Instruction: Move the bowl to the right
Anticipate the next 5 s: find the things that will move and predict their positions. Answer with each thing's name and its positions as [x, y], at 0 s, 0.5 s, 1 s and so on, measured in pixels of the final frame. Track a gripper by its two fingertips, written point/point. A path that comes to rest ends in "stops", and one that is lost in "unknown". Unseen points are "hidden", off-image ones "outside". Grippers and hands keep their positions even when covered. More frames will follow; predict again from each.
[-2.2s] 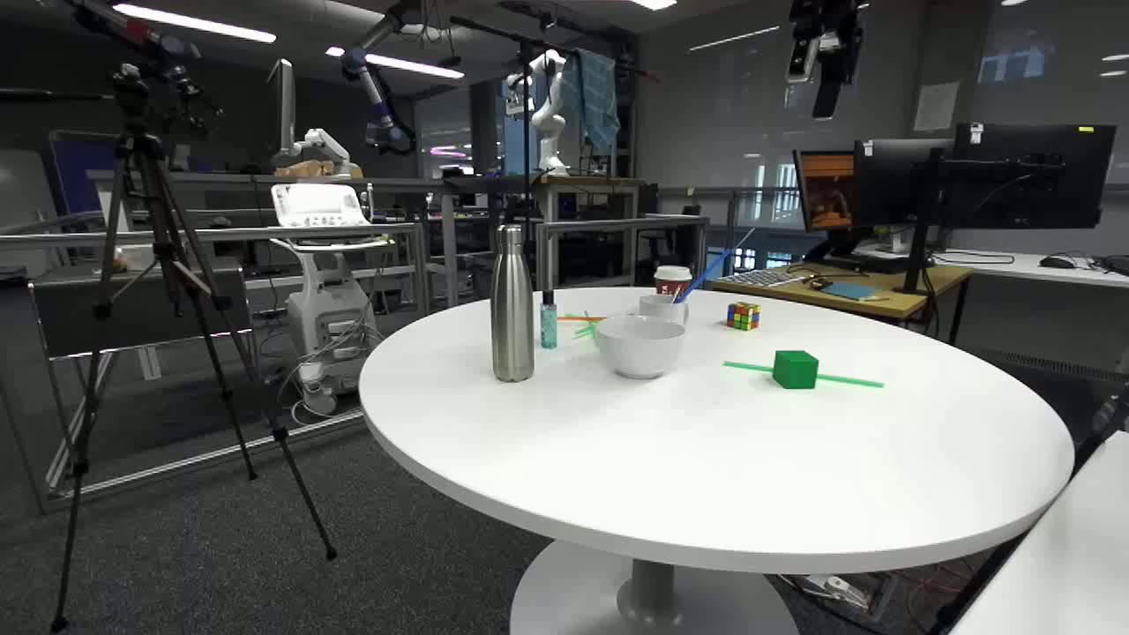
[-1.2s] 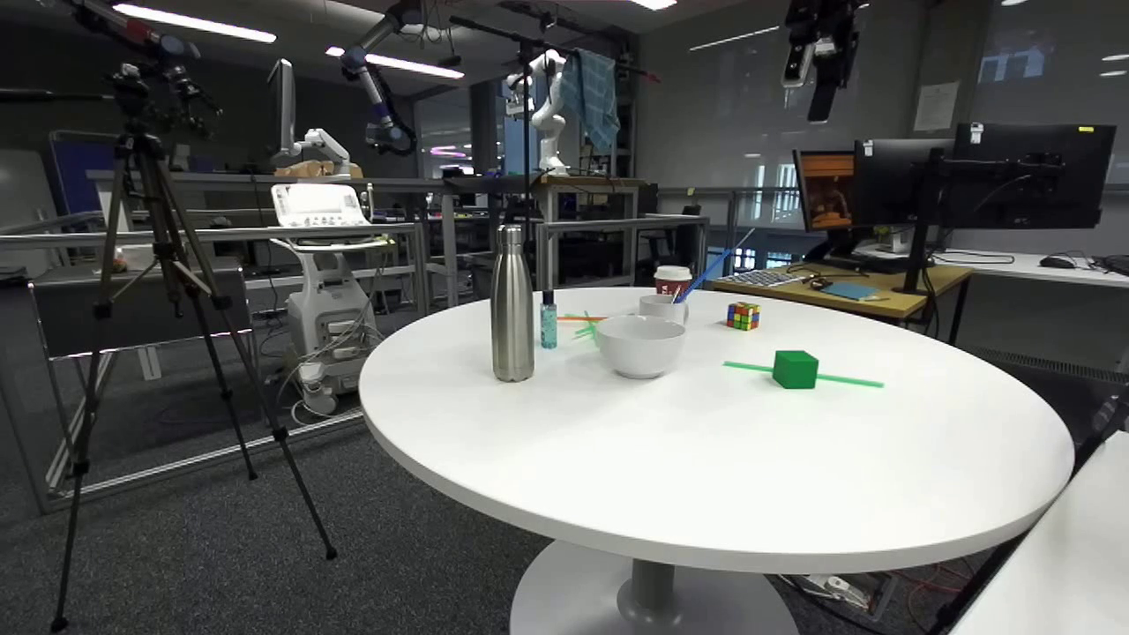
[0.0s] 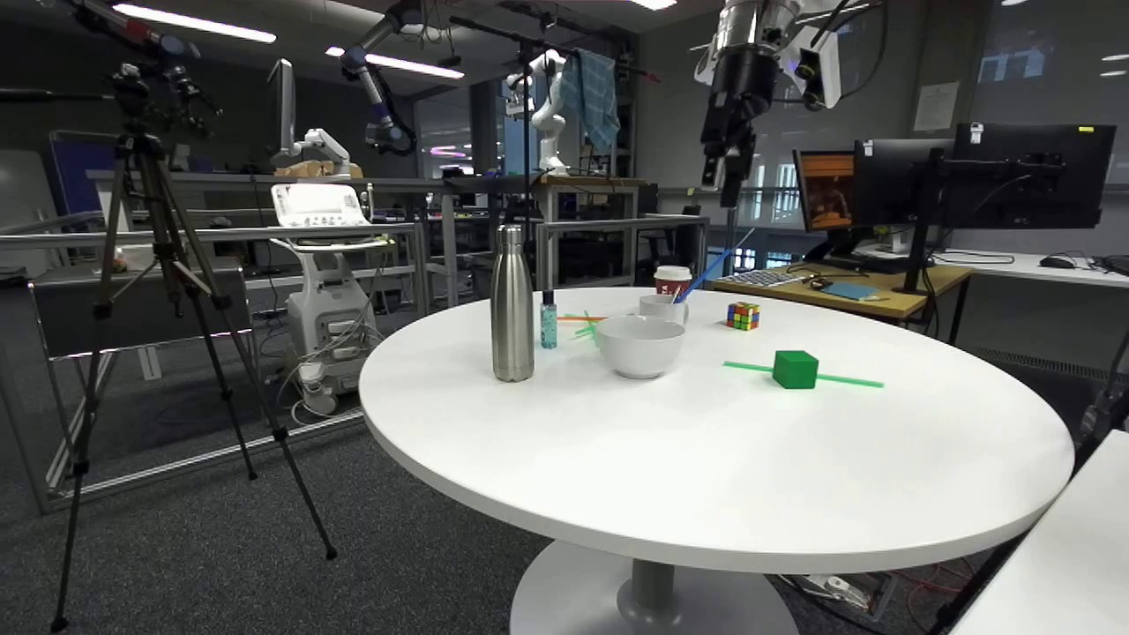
gripper: [726, 209]/[709, 193] [720, 234]/[702, 227] [727, 252]/[707, 252] [695, 257]/[673, 258] [683, 268]/[660, 268] [699, 284]/[678, 284] [696, 296]/[675, 298] [679, 304]/[659, 307] [672, 313]/[652, 317] [673, 323]/[653, 327] [674, 329]/[655, 333]

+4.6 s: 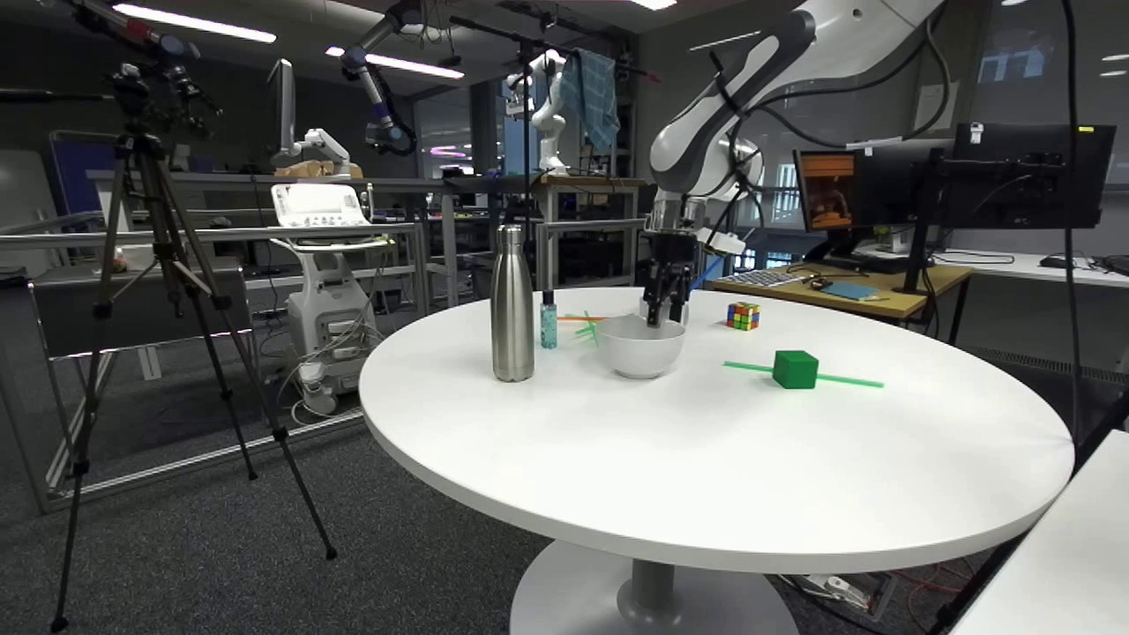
white bowl: [639, 346] [639, 346] [639, 347] [644, 351] [650, 353] [651, 353] [648, 333] [643, 302] [659, 283] [686, 276] [708, 278]
gripper: [673, 325]/[654, 329] [674, 330]/[655, 334] [671, 335]/[658, 338] [667, 339]/[664, 340] [666, 339]/[664, 340] [666, 339]/[664, 339] [661, 327]/[659, 327] [656, 292]/[655, 292] [673, 270]/[672, 270] [703, 264]/[701, 264] [730, 267]/[728, 267]

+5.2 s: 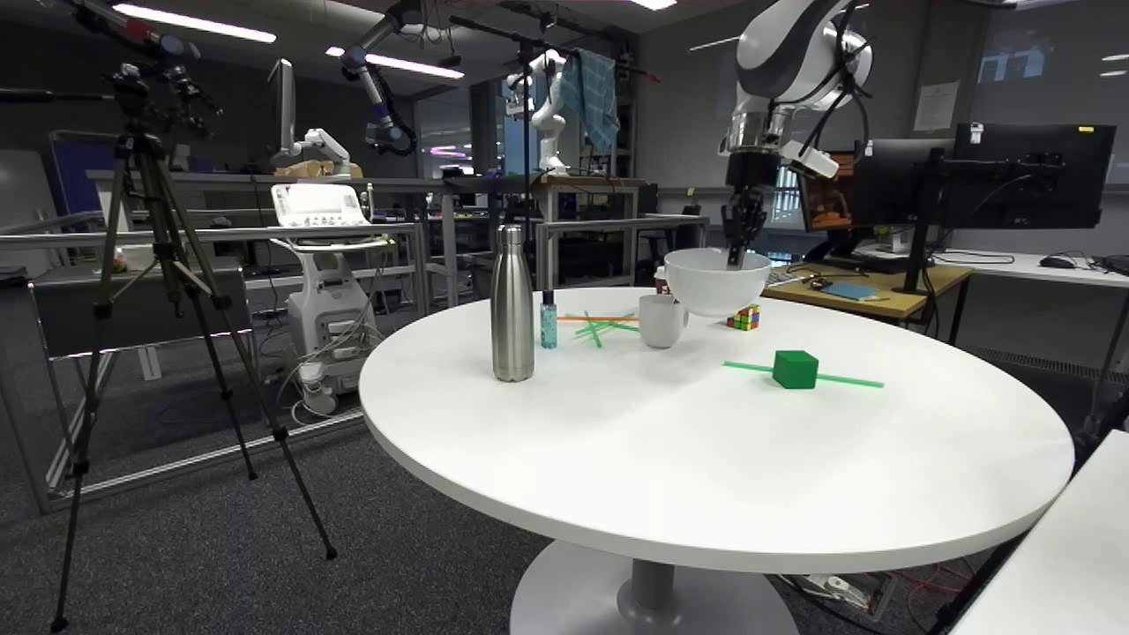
white bowl: [716, 280] [735, 284] [746, 280] [758, 281] [771, 282] [785, 283] [803, 280] [816, 277] [828, 277] [838, 280] [838, 285]
gripper: [736, 269]/[734, 270] [756, 272]/[754, 272] [769, 270]/[767, 270] [784, 270]/[781, 270] [800, 274]/[797, 274] [818, 275]/[815, 275] [837, 272]/[834, 272] [853, 270]/[849, 270] [865, 270]/[861, 270] [877, 271]/[873, 271] [884, 277]/[880, 277]

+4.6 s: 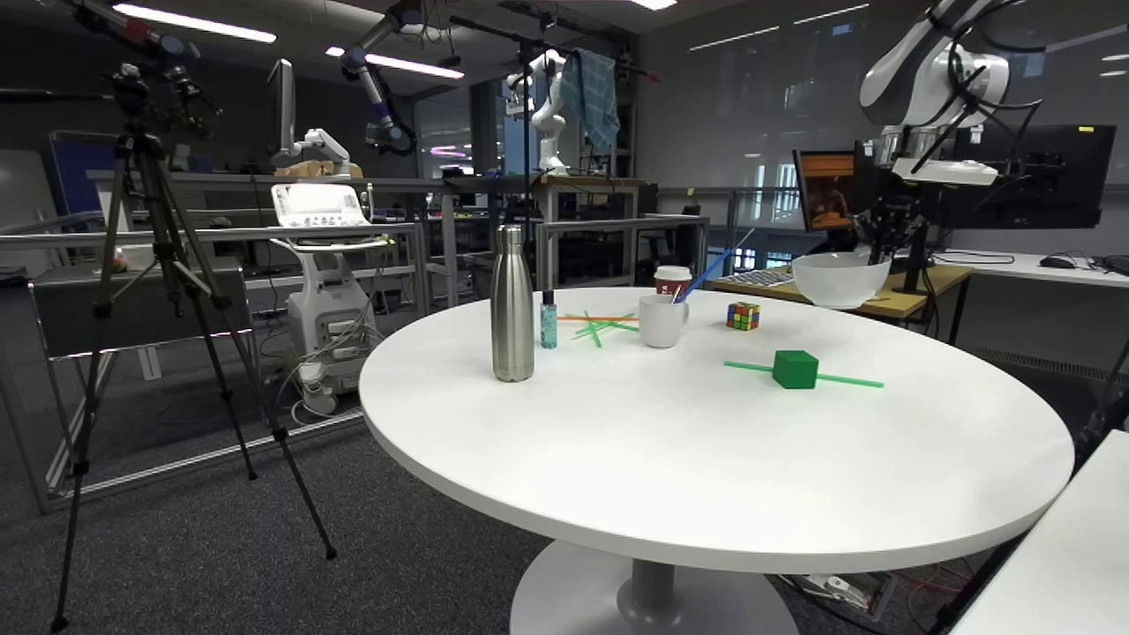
white bowl: [840, 280] [838, 286] [836, 291] [835, 308] [834, 328] [835, 342] stops
gripper: [880, 272]/[876, 272] [883, 279]/[878, 279] [877, 285]/[873, 285] [876, 301]/[872, 301] [876, 321]/[872, 321] [877, 338]/[873, 338] [879, 340]/[871, 339] [891, 339]/[853, 333] [887, 321]/[840, 313] [881, 246]/[836, 236] [878, 173]/[833, 161]

